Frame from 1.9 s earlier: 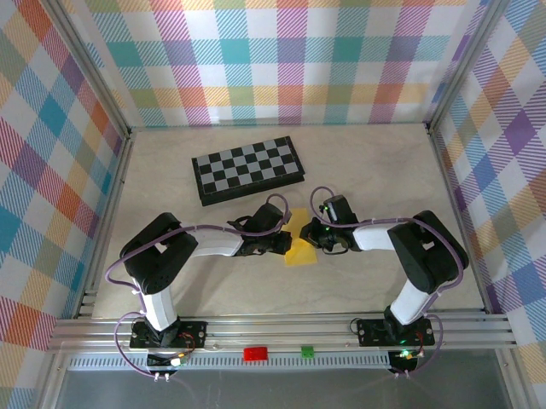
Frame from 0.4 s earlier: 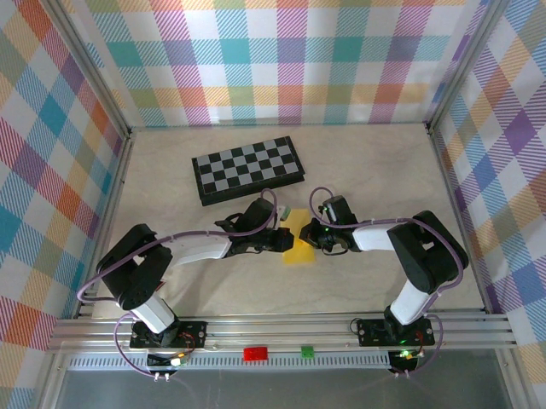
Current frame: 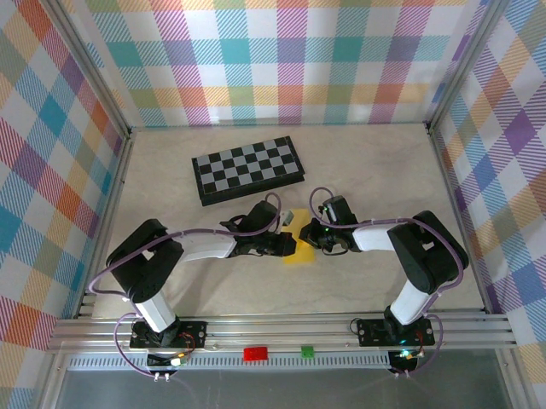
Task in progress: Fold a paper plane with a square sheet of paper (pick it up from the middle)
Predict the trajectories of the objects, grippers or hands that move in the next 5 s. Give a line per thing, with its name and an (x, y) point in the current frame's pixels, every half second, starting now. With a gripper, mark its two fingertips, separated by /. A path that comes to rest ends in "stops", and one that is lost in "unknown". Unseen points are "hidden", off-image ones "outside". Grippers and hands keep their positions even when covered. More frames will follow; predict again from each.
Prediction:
robot's left gripper: (295, 248)/(295, 248) (294, 253)/(294, 253) (289, 256)/(290, 256) (289, 254)/(289, 254) (296, 255)/(297, 255) (290, 262)/(290, 262) (281, 267)/(282, 267) (296, 245)/(296, 245) (292, 254)/(292, 254) stops

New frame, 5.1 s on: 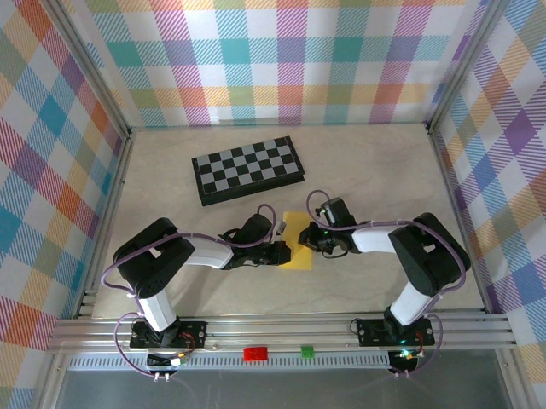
robot's left gripper: (290, 257)/(290, 257) (290, 257)/(290, 257) (288, 258)/(288, 258) (297, 250)/(298, 250) (292, 258)/(292, 258) (284, 263)/(284, 263) (287, 254)/(287, 254) (282, 267)/(282, 267) (278, 267)/(278, 267) (286, 264)/(286, 264) (277, 268)/(277, 268)
robot's right gripper: (300, 241)/(301, 242) (311, 234)/(312, 235) (299, 238)/(300, 238) (301, 242)/(301, 242) stops

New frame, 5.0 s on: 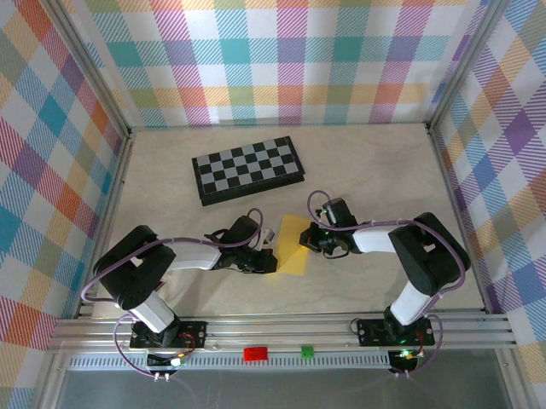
robot's left gripper: (276, 268)/(276, 268) (284, 255)/(285, 255) (282, 263)/(282, 263) (283, 262)/(283, 262) (283, 262)/(283, 262) (283, 252)/(284, 252) stops
robot's right gripper: (301, 243)/(301, 243) (301, 242)/(301, 243) (301, 240)/(302, 240) (296, 244)/(297, 244) (306, 238)/(307, 239) (308, 236)/(312, 238) (298, 260)/(306, 264) (290, 265)/(300, 269) (285, 256)/(297, 261) (292, 238)/(302, 244) (297, 242)/(302, 245)

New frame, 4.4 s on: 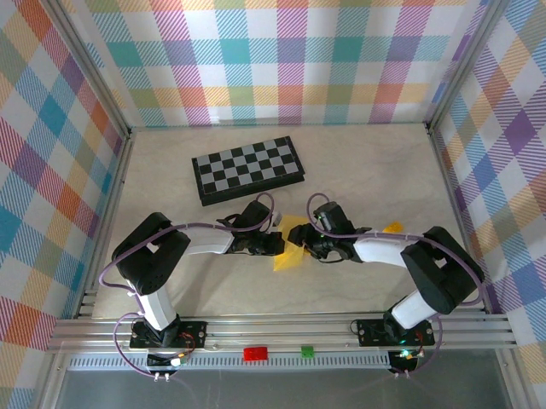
yellow sheet of paper: (290, 243) (293, 242) (296, 242) (305, 236) (324, 232) (314, 244) (302, 243) (289, 243) stops
robot's left gripper: (283, 249)/(283, 249) (283, 249)/(283, 249) (281, 249)/(283, 249) (265, 236)/(273, 236) (233, 230)/(244, 227) (209, 229)/(220, 223) (217, 238)/(228, 233) (261, 245)/(267, 241) (268, 245)/(275, 241) stops
robot's right gripper: (290, 240)/(301, 246) (296, 241)/(302, 245) (300, 242)/(301, 243) (305, 228)/(305, 229) (333, 220)/(335, 220) (296, 238)/(299, 237) (263, 242)/(278, 238) (289, 240)/(290, 241) stops

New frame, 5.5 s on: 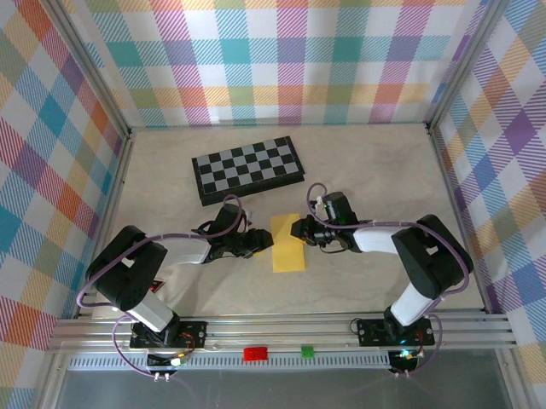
robot's left gripper: (265, 247)/(273, 243) (264, 248)/(273, 244) (264, 249)/(274, 245) (268, 248)/(276, 244) (272, 250)/(280, 247) (276, 249)/(278, 248) (277, 246)/(277, 246) stops
robot's right gripper: (290, 233)/(293, 234) (295, 240)/(297, 242) (295, 240)/(297, 242) (294, 240)/(297, 242) (294, 240)/(297, 242) (294, 240)/(297, 241) (295, 234)/(304, 235) (287, 249)/(297, 244) (281, 261)/(291, 251) (280, 264)/(289, 251) (284, 267)/(293, 253)

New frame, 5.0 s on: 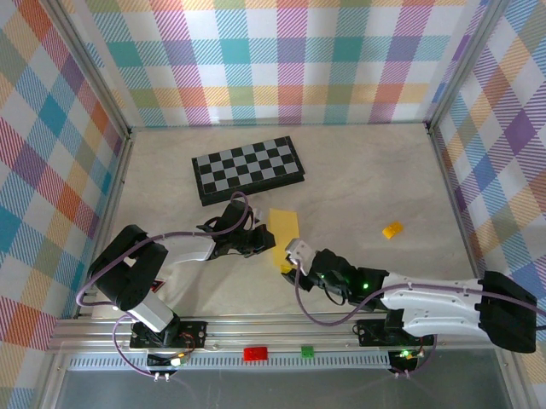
robot's left gripper: (275, 244)/(276, 244) (275, 244)/(275, 243) (275, 244)/(275, 244) (274, 243)/(275, 243) (274, 243)/(275, 243) (274, 243)/(275, 243) (273, 243)/(275, 242) (259, 241)/(273, 236) (255, 238)/(269, 233) stops
robot's right gripper: (284, 266)/(293, 253) (285, 278)/(291, 263) (275, 280)/(281, 265) (277, 268)/(283, 258) (280, 264)/(284, 258) (280, 261)/(281, 259) stops

